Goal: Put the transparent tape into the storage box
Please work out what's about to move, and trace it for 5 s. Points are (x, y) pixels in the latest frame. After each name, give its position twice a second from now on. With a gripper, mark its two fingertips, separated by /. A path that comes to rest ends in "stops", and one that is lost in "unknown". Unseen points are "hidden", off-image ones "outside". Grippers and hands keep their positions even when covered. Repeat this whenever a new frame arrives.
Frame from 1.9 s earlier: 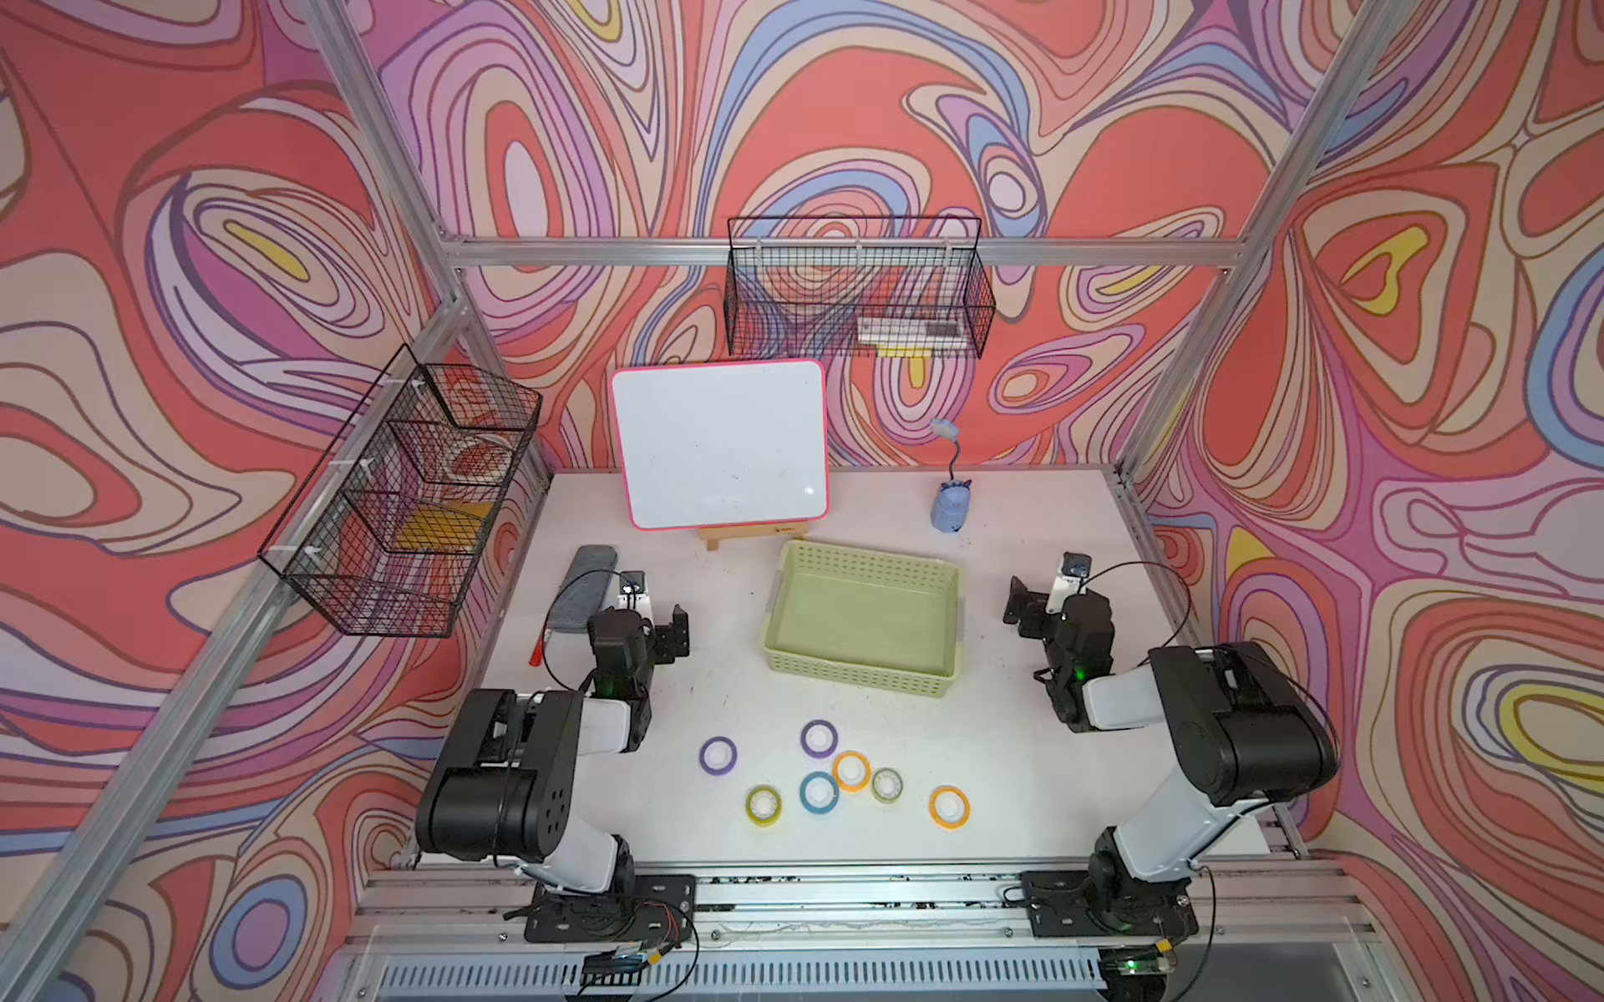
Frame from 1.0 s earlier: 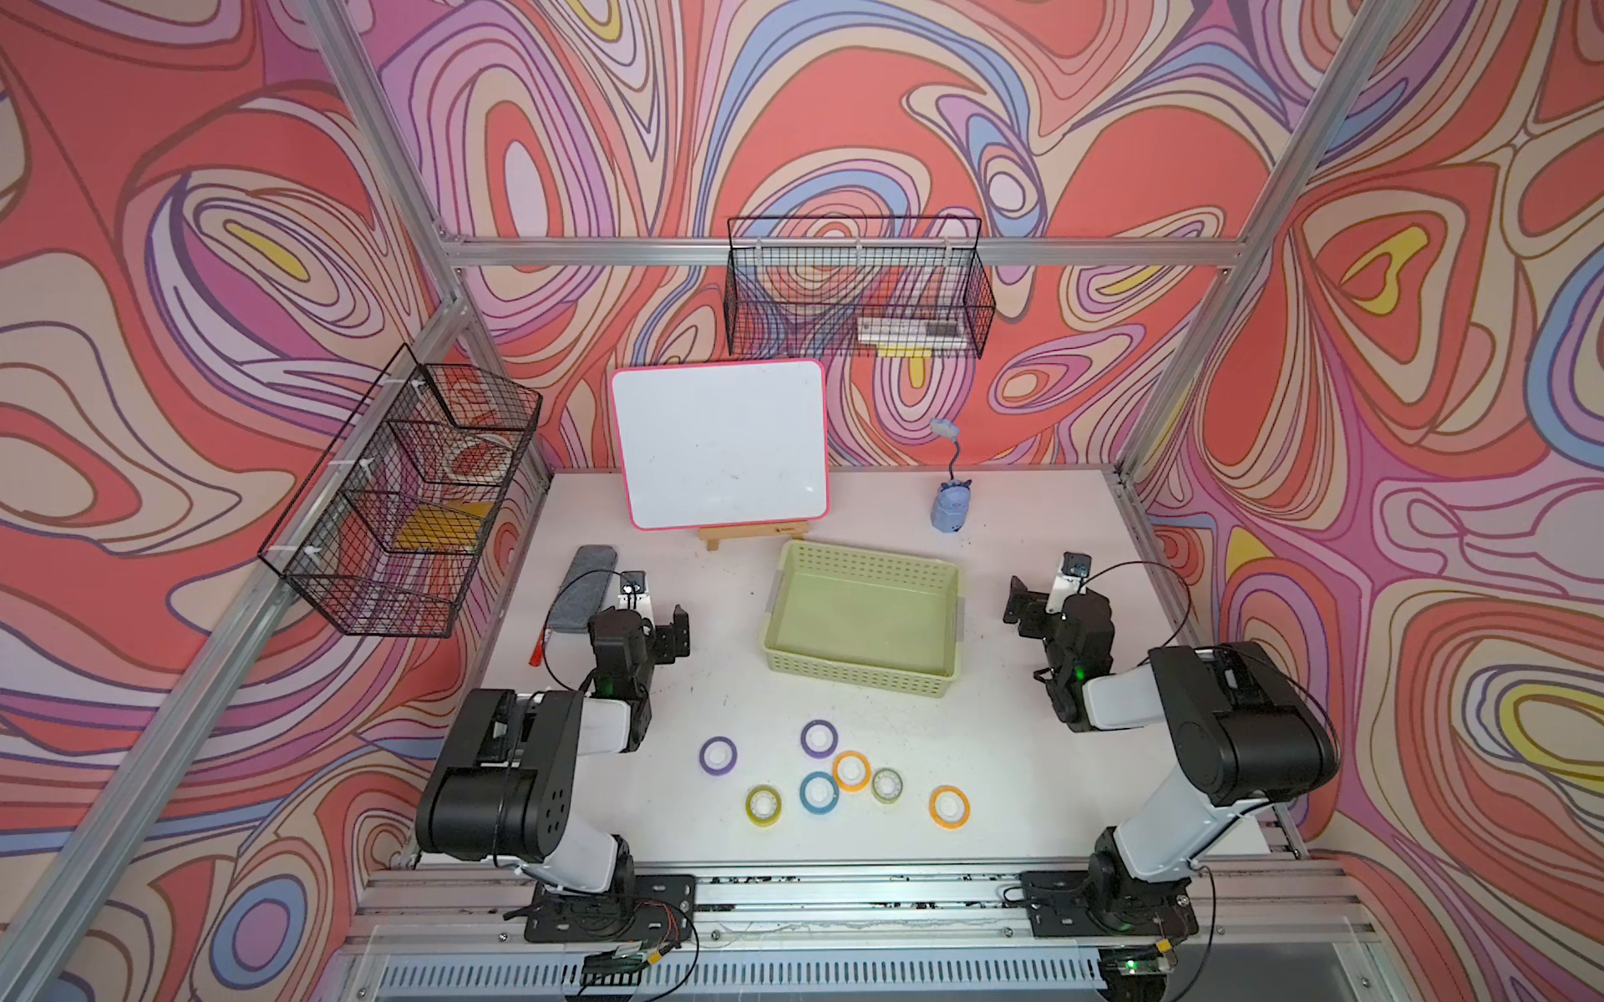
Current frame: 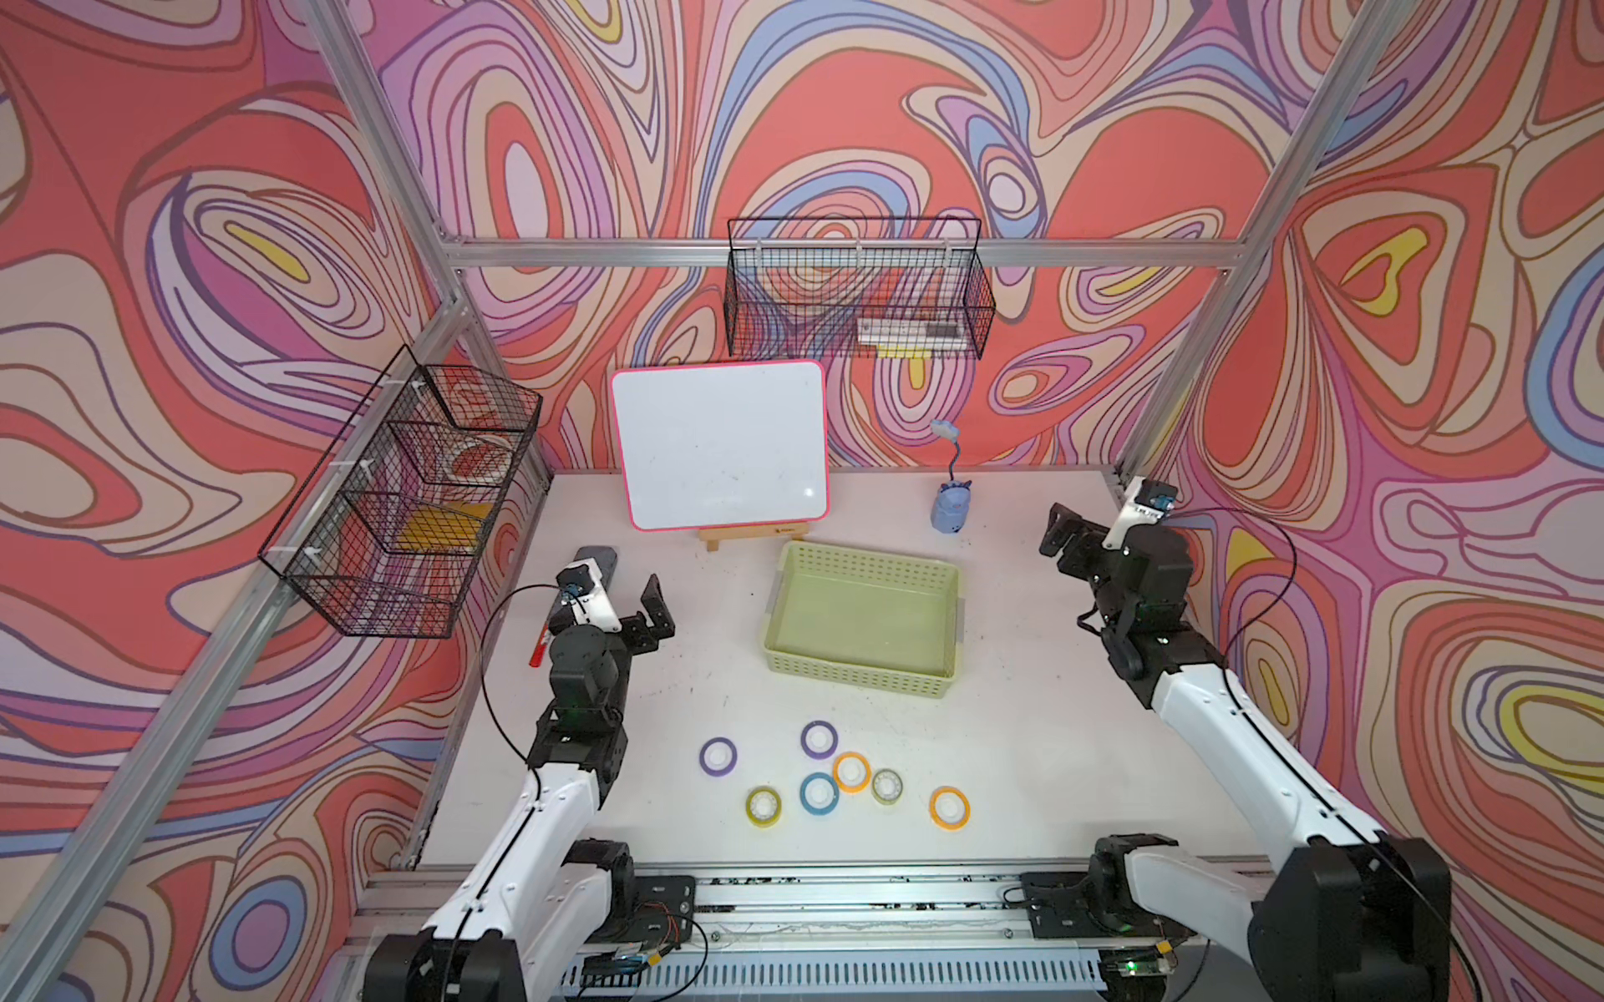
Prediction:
robot's left gripper: (590, 591)/(655, 577) (642, 623)/(693, 603) (689, 636)/(739, 624) (683, 640)/(734, 631) stops
robot's right gripper: (1057, 508)/(1119, 529) (1010, 583)/(1060, 605) (914, 700)/(972, 704) (913, 781)/(979, 772) (923, 808)/(977, 799) (924, 811)/(969, 803) (926, 813)/(968, 807) (931, 811)/(969, 805) (901, 736)/(939, 729) (878, 630)/(913, 624) (810, 628)/(841, 622)

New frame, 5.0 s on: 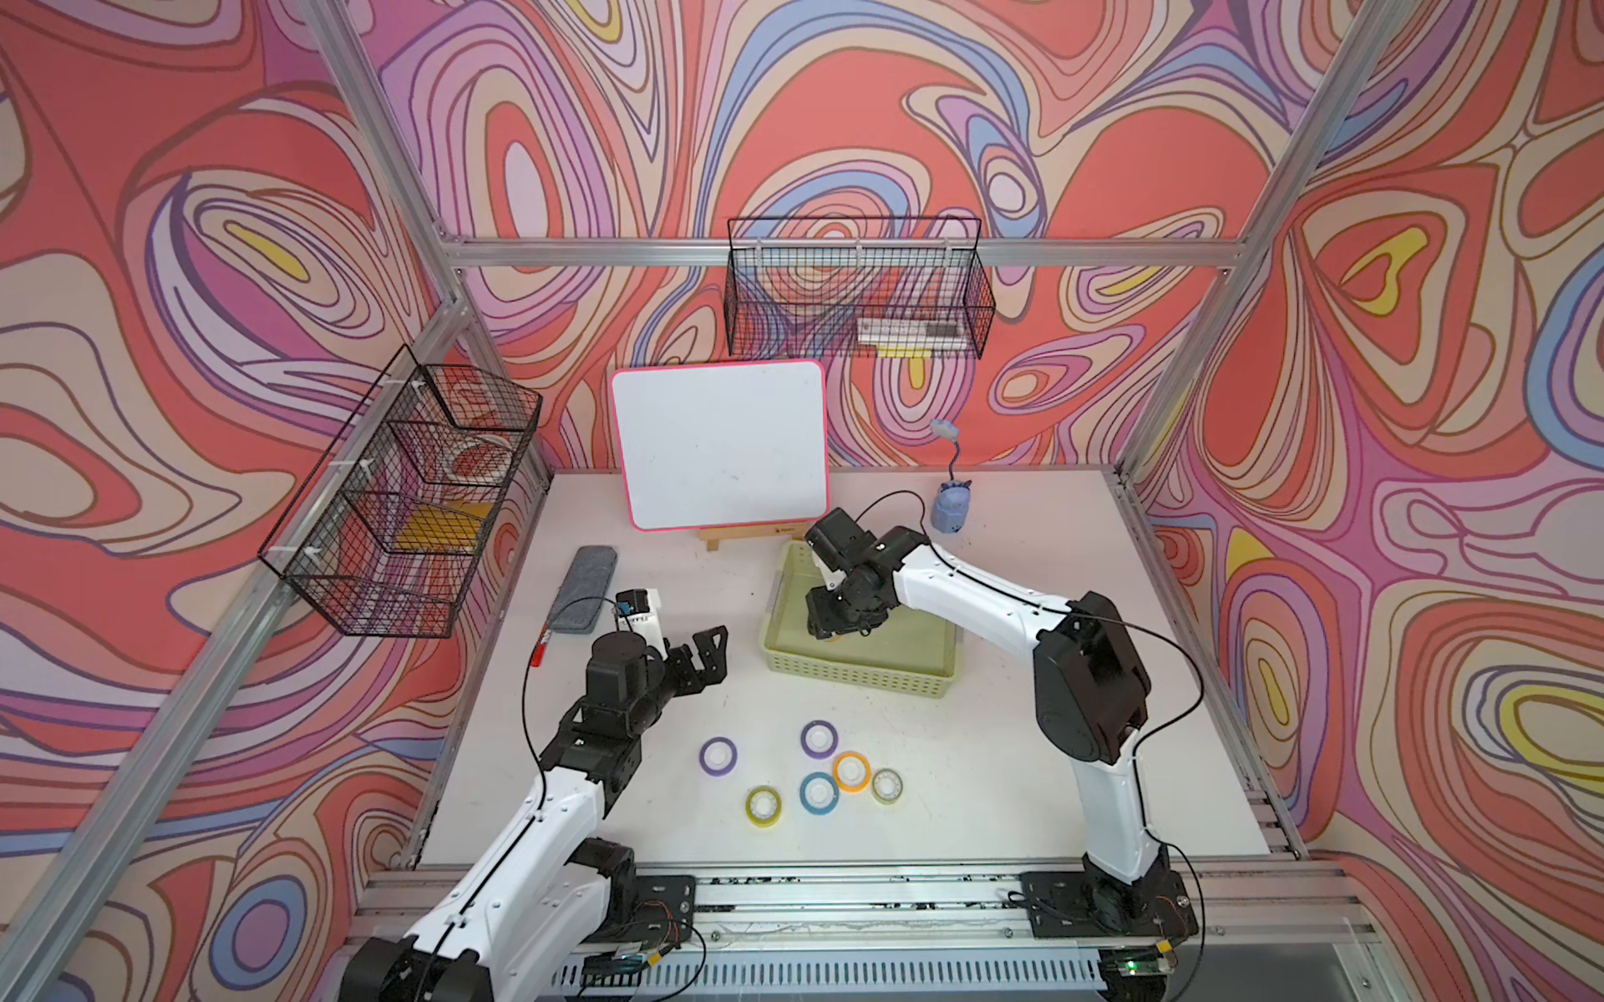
robot's right gripper: (813, 627)/(843, 621) (789, 635)/(819, 630) (798, 631)/(838, 624) (827, 686)/(871, 664) (856, 772)/(895, 738) (852, 785)/(886, 748) (848, 795)/(881, 758) (843, 791)/(874, 757) (836, 784)/(864, 753) (841, 784)/(867, 757) (818, 735)/(844, 709)

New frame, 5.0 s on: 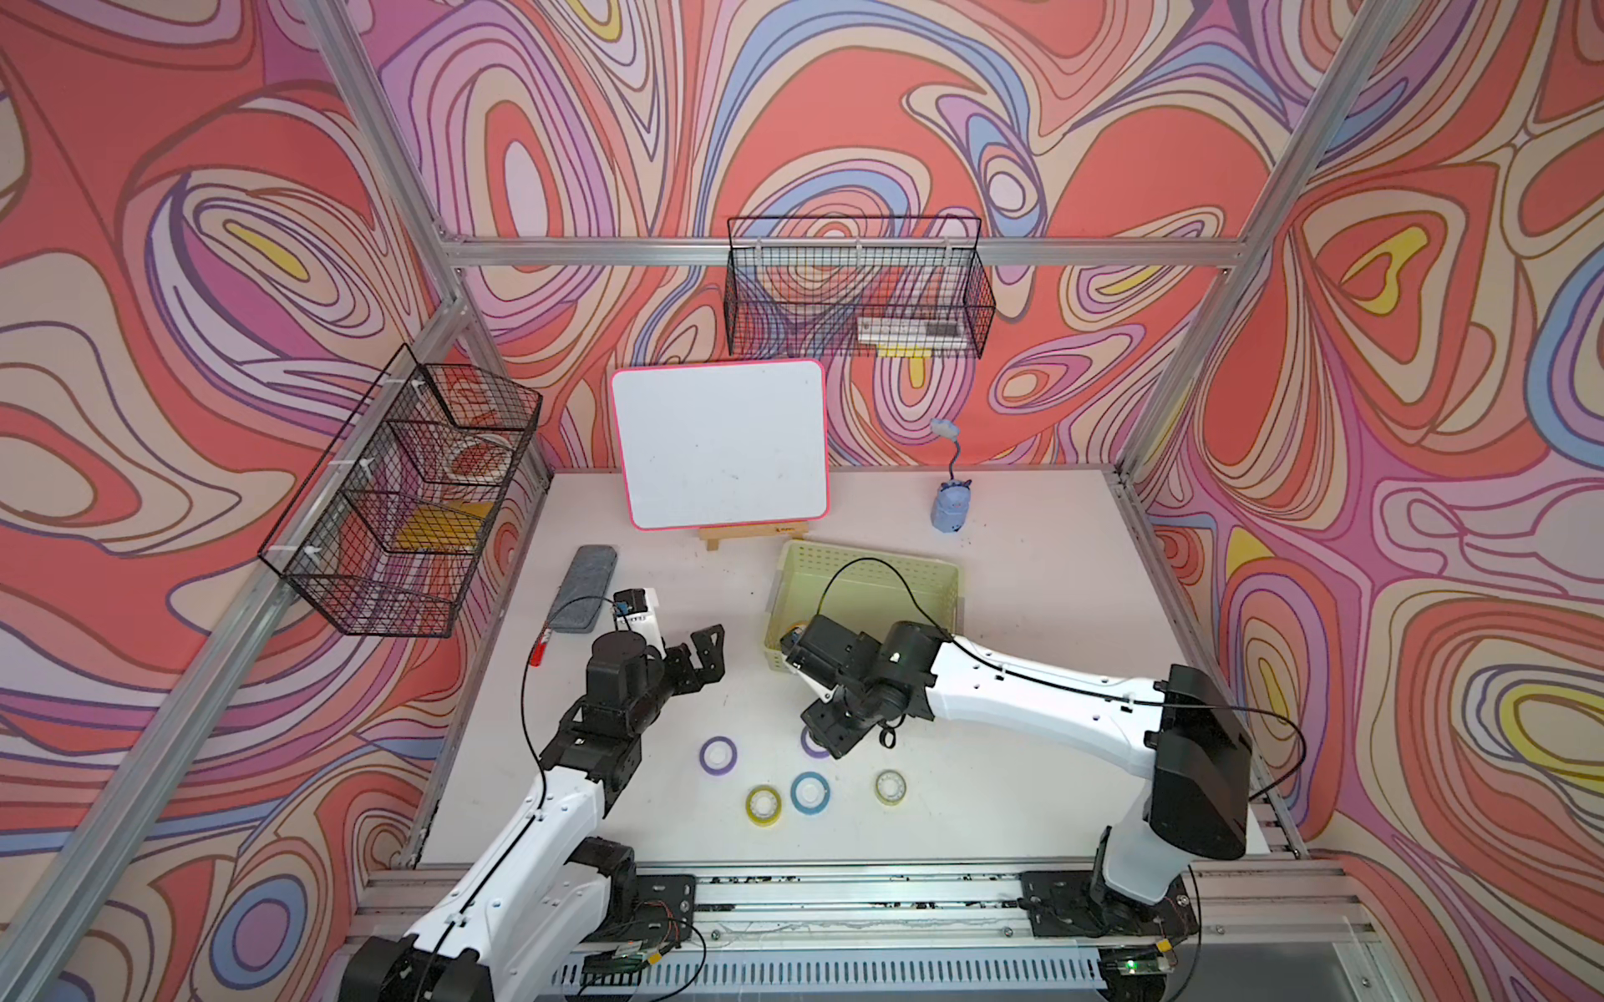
robot's left gripper: (666, 641)/(721, 630) (667, 643)/(722, 631) (667, 643)/(722, 632) (667, 643)/(722, 632) (667, 643)/(722, 632) (640, 651)/(699, 634) (601, 666)/(659, 636) (592, 678)/(648, 643) stops
robot's right gripper: (818, 735)/(844, 709) (826, 640)/(854, 624) (827, 640)/(854, 630) (821, 651)/(853, 640) (833, 623)/(871, 611) (801, 689)/(842, 666) (725, 758)/(764, 729) (702, 764)/(741, 734) (702, 768)/(739, 740) (705, 761)/(736, 740) (718, 761)/(748, 740)

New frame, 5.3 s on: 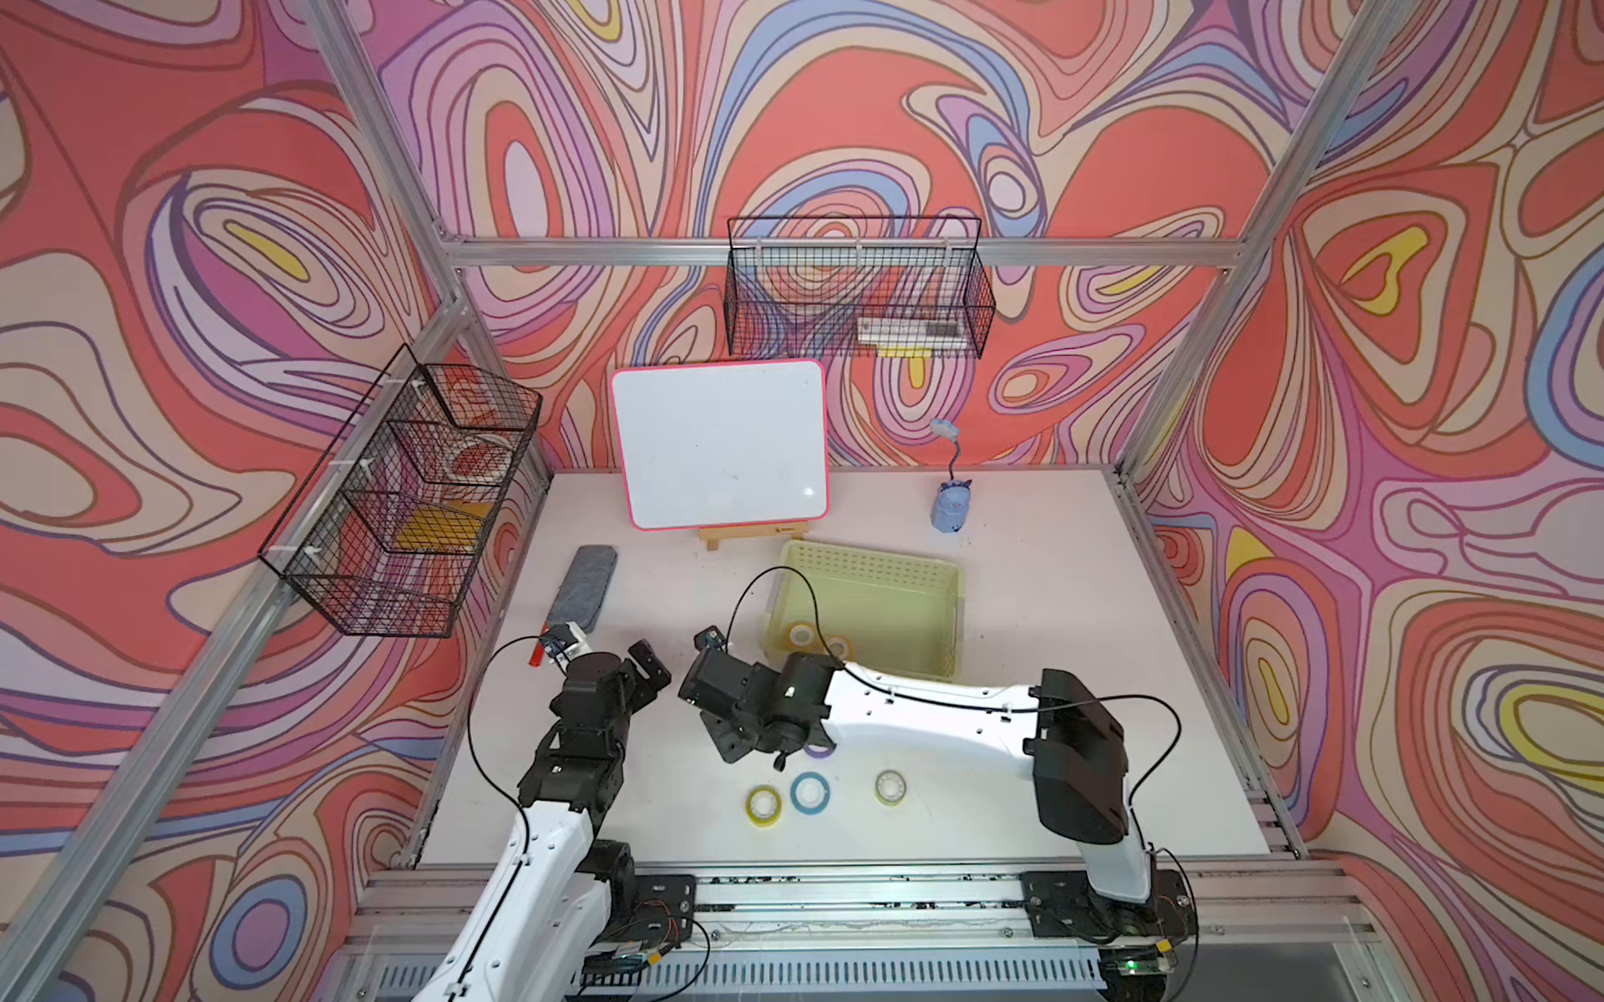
robot's left gripper: (590, 680)/(645, 644) (625, 665)/(678, 638) (639, 662)/(690, 638) (638, 661)/(690, 637) (638, 661)/(690, 637) (658, 651)/(707, 634) (671, 650)/(718, 635) (649, 647)/(699, 629) stops
robot's right gripper: (717, 727)/(749, 706) (813, 631)/(847, 621) (853, 623)/(885, 618) (859, 644)/(889, 640) (855, 655)/(892, 649) (864, 612)/(907, 606) (800, 715)/(842, 693) (801, 739)/(843, 721) (801, 751)/(842, 733) stops

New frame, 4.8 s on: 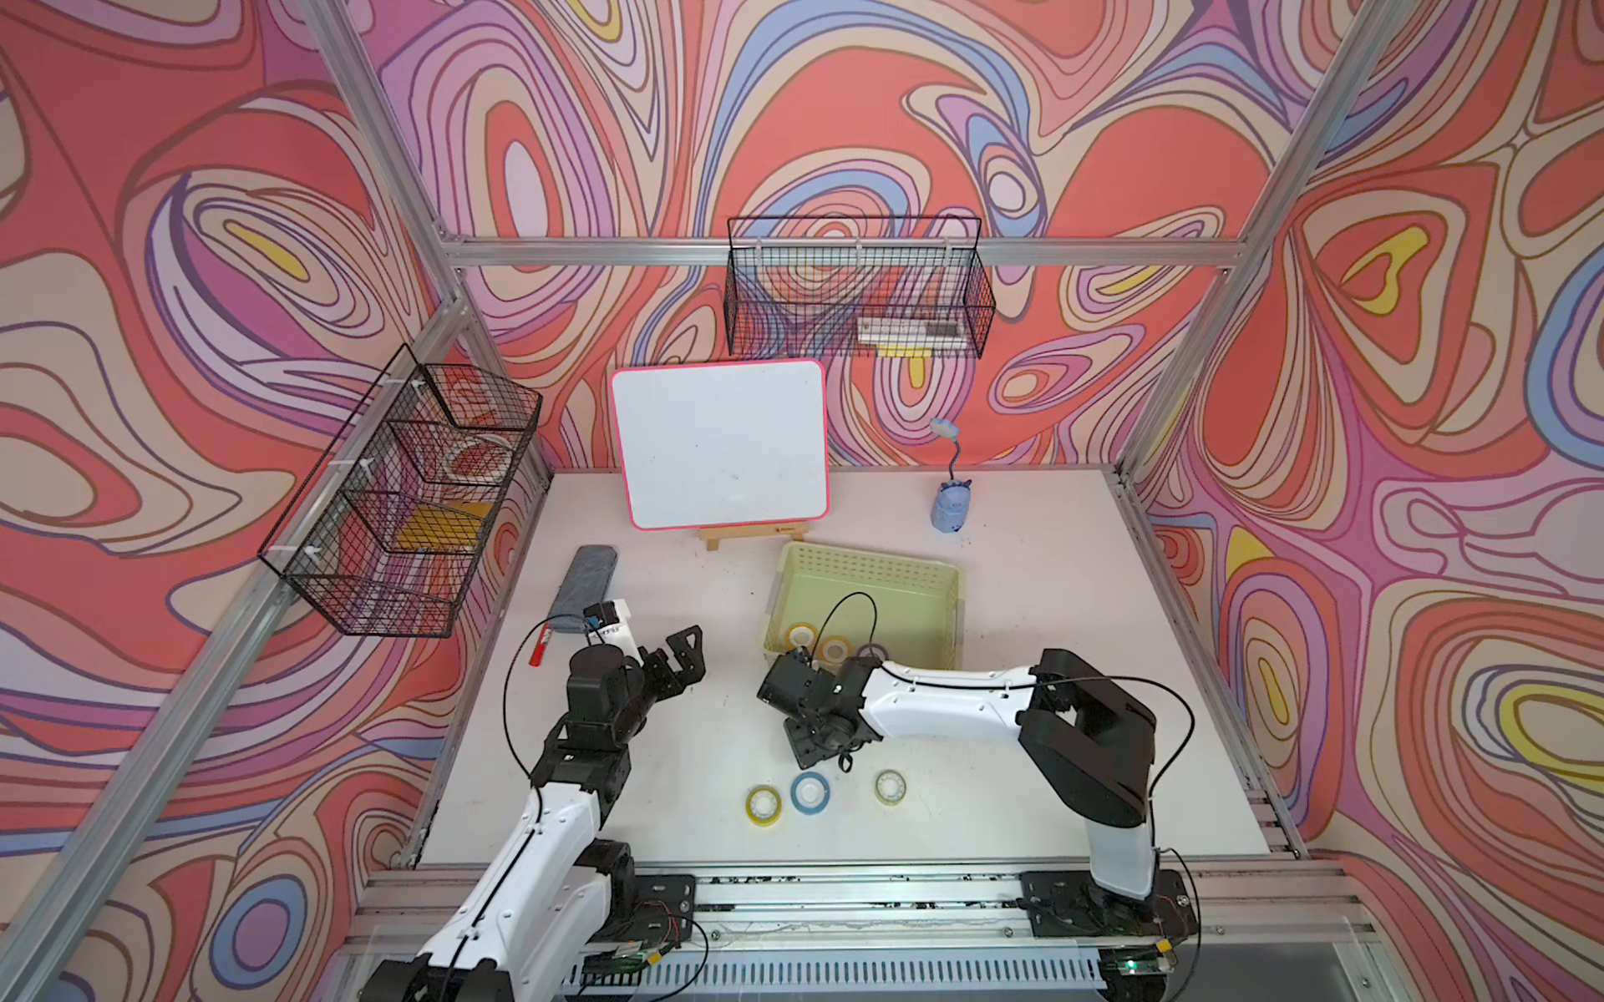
robot's left gripper: (647, 650)/(698, 630) (647, 650)/(698, 631) (647, 650)/(698, 631) (647, 650)/(698, 631) (647, 650)/(698, 631) (647, 650)/(698, 631) (653, 652)/(704, 634) (697, 678)/(756, 668) (712, 752)/(778, 759) (731, 785)/(787, 801) (741, 795)/(790, 812)
robot's right gripper: (801, 747)/(834, 733) (790, 727)/(825, 712) (826, 645)/(862, 634) (886, 622)/(922, 615) (894, 651)/(928, 642) (891, 655)/(928, 644) (892, 620)/(934, 612) (932, 637)/(981, 630) (961, 615)/(1028, 614) stops

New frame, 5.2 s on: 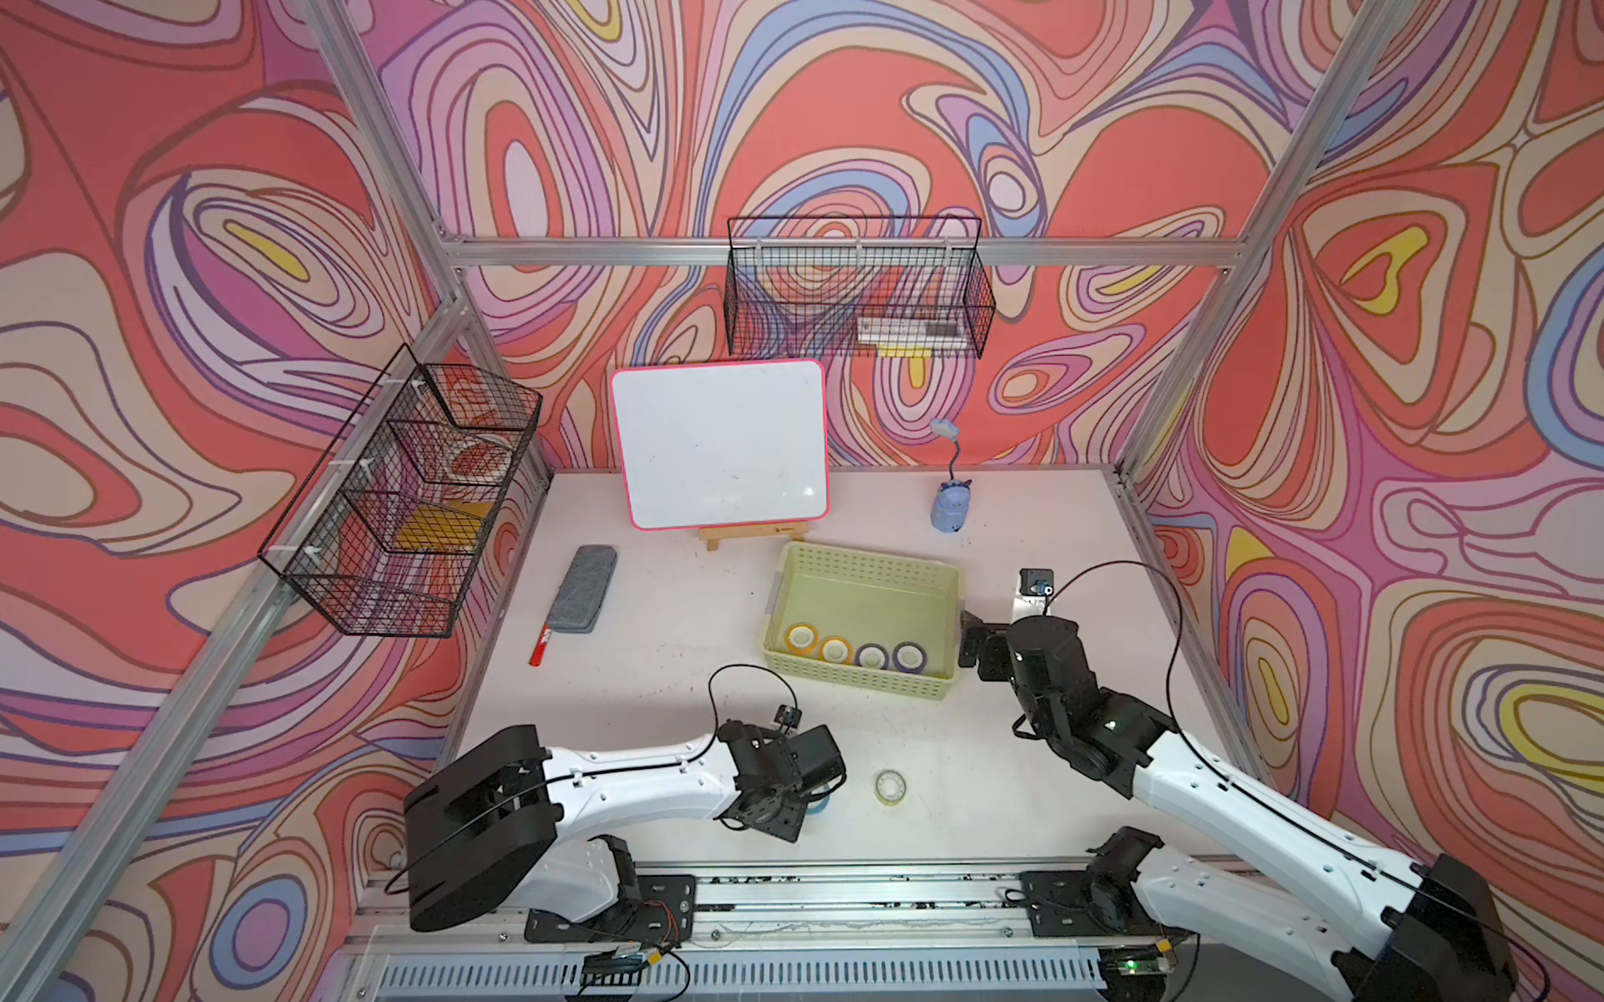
robot's left gripper: (744, 799)/(789, 814) (751, 800)/(782, 811) (770, 748)/(801, 758) (802, 632)/(832, 641) (818, 601)/(845, 610) (817, 594)/(842, 602) (812, 590)/(849, 602) (814, 585)/(875, 607) (838, 699)/(897, 739) (857, 745)/(911, 784) (864, 768)/(911, 804)
robot's right gripper: (966, 615)/(1034, 616) (966, 615)/(1034, 616) (966, 615)/(1034, 616) (968, 614)/(1036, 616) (970, 614)/(1038, 616) (970, 615)/(1039, 618) (971, 615)/(1040, 617) (984, 613)/(1054, 620) (1005, 613)/(1075, 628) (1014, 611)/(1085, 629) (1018, 610)/(1088, 630)

